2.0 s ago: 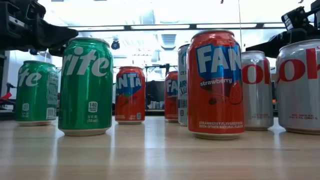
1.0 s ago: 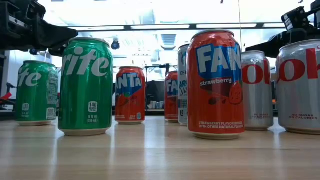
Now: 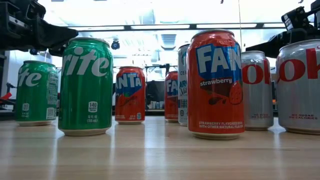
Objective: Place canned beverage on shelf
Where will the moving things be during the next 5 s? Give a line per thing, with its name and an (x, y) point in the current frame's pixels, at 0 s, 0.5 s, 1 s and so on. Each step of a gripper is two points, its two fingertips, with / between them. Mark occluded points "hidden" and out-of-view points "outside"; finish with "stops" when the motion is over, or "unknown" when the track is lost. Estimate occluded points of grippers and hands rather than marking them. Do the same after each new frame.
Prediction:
robot's left gripper: (77, 35)/(77, 35) (77, 37)/(77, 37) (77, 29)/(77, 29) outside outside (120, 16)/(120, 16) (127, 35)/(127, 35) (133, 43)/(133, 43) (134, 41)/(134, 41) (104, 21)/(104, 21) outside
robot's right gripper: (246, 58)/(246, 58) (246, 58)/(246, 58) (244, 46)/(244, 46) (240, 37)/(240, 37) (238, 41)/(238, 41) (244, 56)/(244, 56) (243, 59)/(243, 59) stops

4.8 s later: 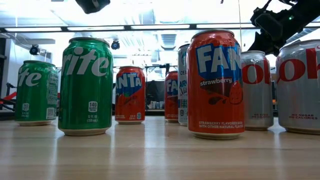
green Sprite can: (86, 87) (86, 87) (86, 87) (86, 87) (86, 87) (86, 87) (86, 87) (86, 87) (85, 86) (87, 74) (92, 53)
robot's left gripper: outside outside outside outside (100, 28)/(75, 0) (102, 48)/(77, 31) (101, 54)/(78, 38) (101, 57)/(80, 41) (101, 71)/(79, 56) (99, 69)/(80, 57) (105, 42)/(86, 29)
robot's right gripper: (243, 60)/(243, 60) (243, 60)/(243, 60) (243, 60)/(243, 60) (243, 60)/(243, 60) (243, 60)/(243, 60) (243, 60)/(243, 60) (243, 60)/(243, 60) (243, 60)/(243, 60) (243, 60)/(243, 60) (243, 60)/(243, 60) (234, 48)/(234, 48)

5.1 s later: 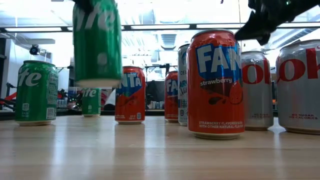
green Sprite can: (97, 39) (132, 0) (153, 0) (160, 7) (167, 15) (173, 23) (176, 32) (180, 41) (185, 43) (183, 46) (182, 49)
robot's left gripper: (111, 29)/(92, 13) outside outside (162, 4)/(157, 2) (170, 9)/(164, 10) (173, 8)/(165, 8) (177, 20)/(168, 21) (183, 32)/(176, 33) (184, 32)/(182, 32) (178, 39)/(183, 34) (176, 42)/(183, 35)
robot's right gripper: (231, 39)/(231, 39) (229, 16)/(229, 16) (229, 20)/(229, 20) (230, 23)/(230, 23) (227, 24)/(227, 24) (225, 29)/(225, 29) (231, 36)/(231, 36) (233, 39)/(233, 39) (232, 39)/(232, 39) (233, 39)/(233, 39) (234, 42)/(234, 42)

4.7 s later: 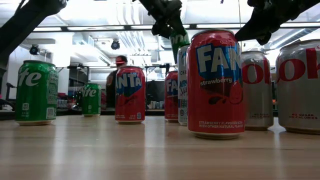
green Sprite can: (181, 48) (182, 50) (184, 53) (185, 55) (185, 57) stops
robot's left gripper: (176, 41)/(182, 35) (176, 42)/(183, 35) (179, 46)/(187, 39) (180, 47)/(188, 41) (180, 48)/(188, 42) stops

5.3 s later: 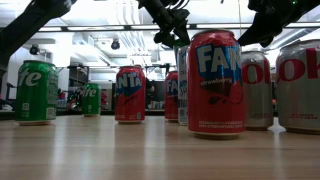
robot's left gripper: (180, 50)/(187, 44) (180, 49)/(188, 44) (180, 49)/(188, 44) (180, 50)/(188, 44) (179, 49)/(189, 42) (169, 29)/(177, 23) (163, 24)/(169, 15) (147, 20)/(150, 5) (140, 25)/(139, 6) (132, 25)/(133, 21) (135, 27)/(135, 26)
robot's right gripper: (236, 45)/(236, 45) (236, 45)/(236, 45) (236, 45)/(236, 45) (236, 45)/(236, 45) (236, 45)/(236, 45) (232, 40)/(232, 40) (214, 34)/(214, 34) (198, 35)/(198, 35) (188, 44)/(188, 44) (181, 47)/(181, 47) (184, 54)/(184, 54)

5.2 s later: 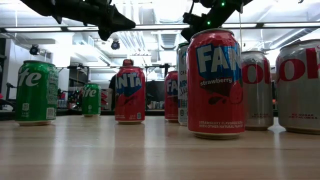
robot's left gripper: (135, 26)/(135, 26) (135, 27)/(135, 27) (135, 28)/(135, 28) (135, 28)/(135, 28) (136, 25)/(136, 25) (135, 23)/(135, 23) (128, 22)/(128, 22) (126, 20)/(126, 20) (121, 14)/(121, 14) (121, 15)/(121, 15) (122, 17)/(122, 17)

